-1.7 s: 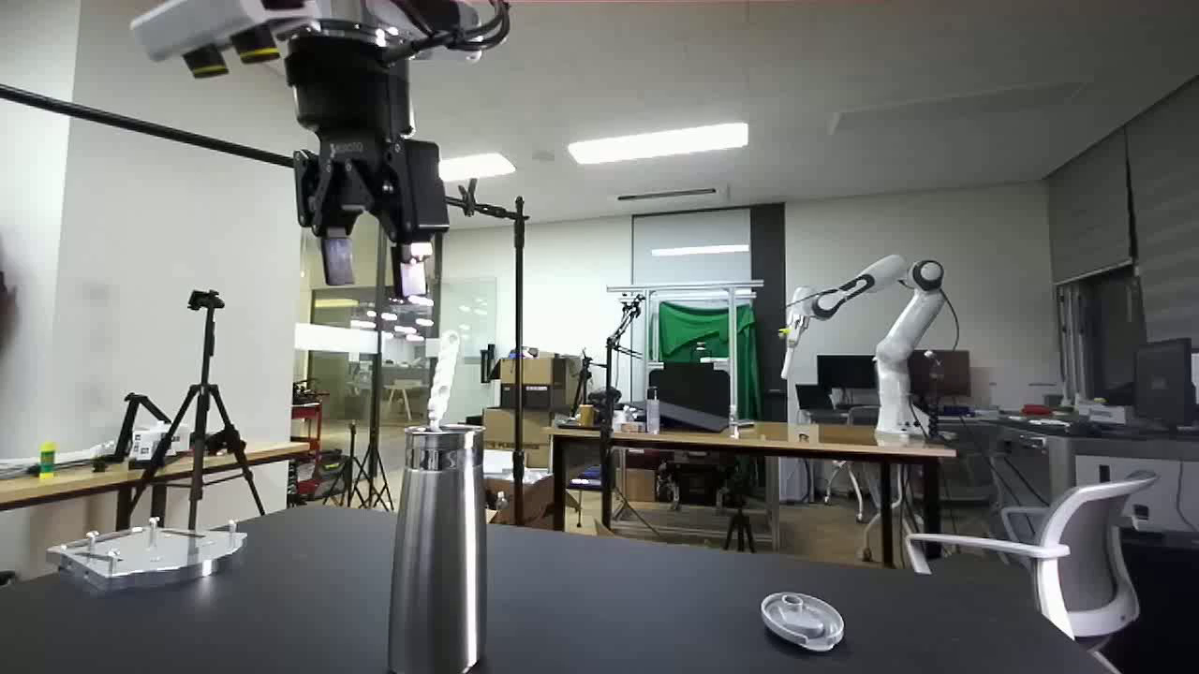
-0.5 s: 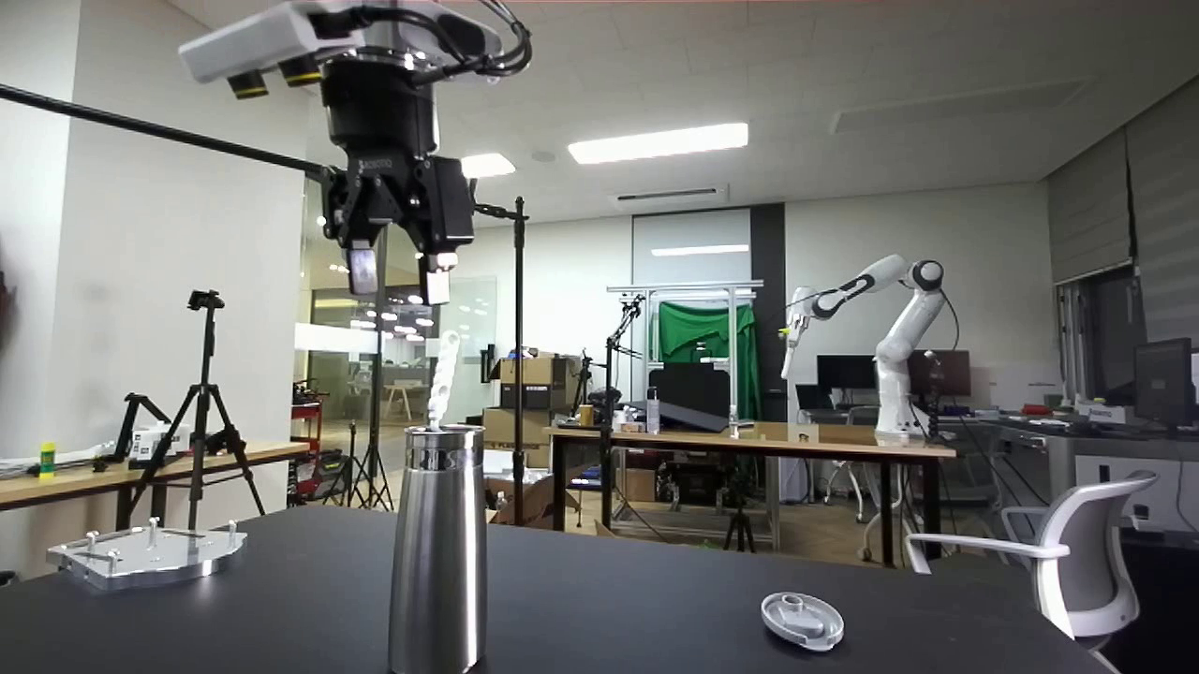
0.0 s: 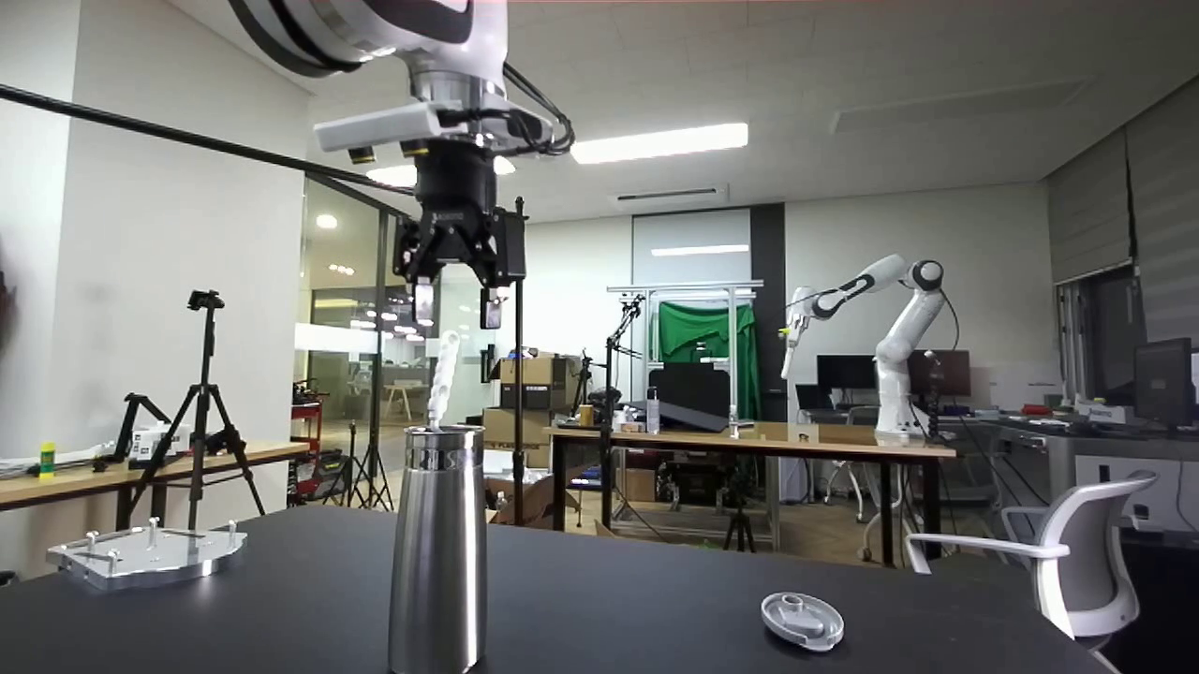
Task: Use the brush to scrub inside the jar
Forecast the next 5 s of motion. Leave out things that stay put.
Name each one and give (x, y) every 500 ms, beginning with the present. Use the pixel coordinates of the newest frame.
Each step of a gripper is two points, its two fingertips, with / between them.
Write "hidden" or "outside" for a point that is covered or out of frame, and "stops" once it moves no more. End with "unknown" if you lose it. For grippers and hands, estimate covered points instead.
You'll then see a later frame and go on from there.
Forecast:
gripper: (489, 328)/(426, 322) (489, 343)/(441, 342) (470, 336)/(424, 338) (483, 359)/(435, 353) (471, 380)/(425, 374) (481, 381)/(449, 385) (467, 380)/(445, 387) (460, 367)/(443, 374) (449, 376)/(442, 380) (440, 377)/(440, 377) (436, 368)/(418, 367)

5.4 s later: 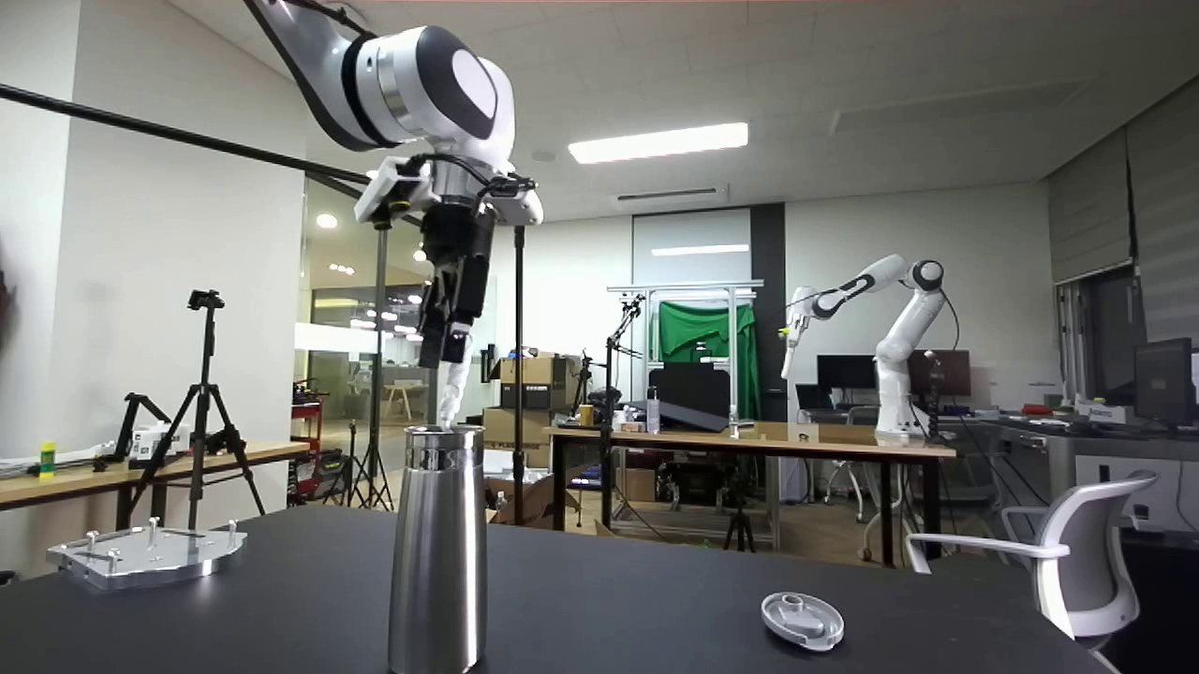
white bottle brush: (442, 446) (442, 446) (444, 446) (449, 446) (445, 446) (438, 451) (431, 455) (434, 382) (436, 376) (428, 411) (421, 411)
stainless steel jar: (438, 550) (438, 550) (438, 550) (438, 550) (437, 551) (425, 553) (414, 556) stops
gripper: (452, 363)/(429, 368) (462, 364)/(446, 373) (474, 372)/(465, 380) (472, 381)/(469, 384) (466, 381)/(463, 382) (462, 375)/(454, 374) (447, 366)/(436, 363) (449, 289)/(438, 288) (446, 271)/(434, 270) (432, 371)/(421, 368) (425, 279)/(412, 279)

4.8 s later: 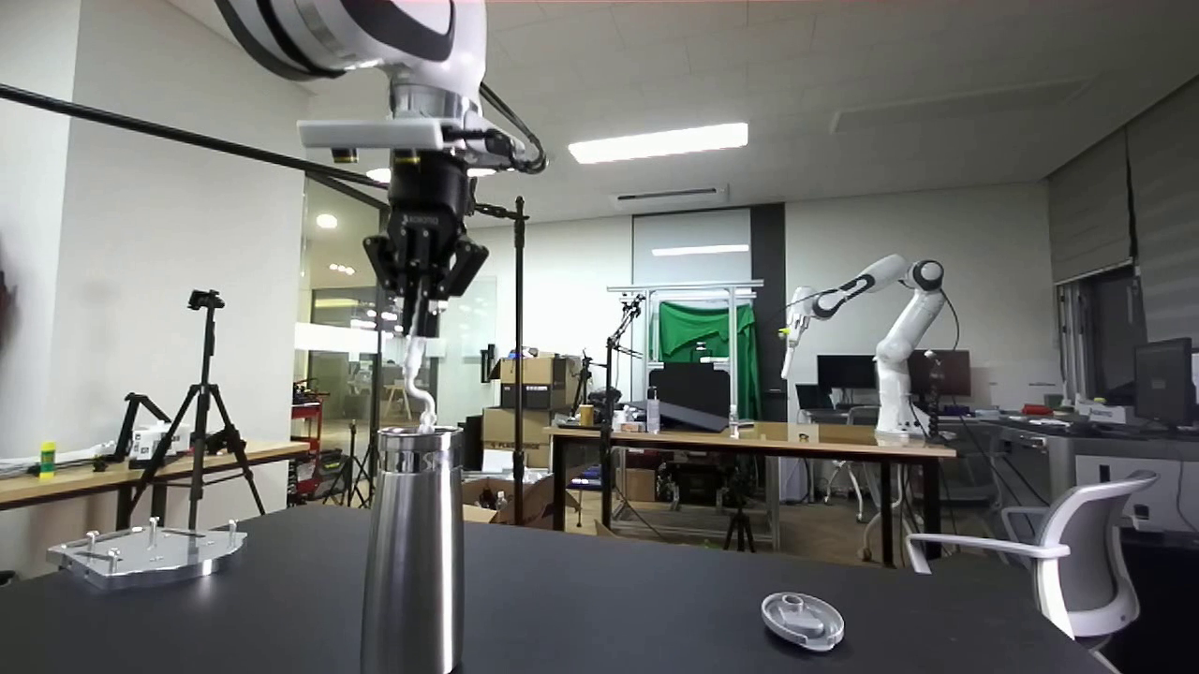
white bottle brush: (422, 433) (420, 378) (408, 447) (423, 365) (428, 350) (430, 359) (431, 400) (431, 453) (435, 386) (434, 420) (435, 448)
gripper: (427, 341)/(415, 339) (424, 251)/(411, 250) (422, 372)/(409, 369) (437, 254)/(424, 254) (431, 344)/(419, 342) (443, 336)/(430, 335) (448, 288)/(436, 288) (451, 383)/(439, 382) (453, 274)/(440, 274) (445, 352)/(433, 351) (461, 359)/(449, 358)

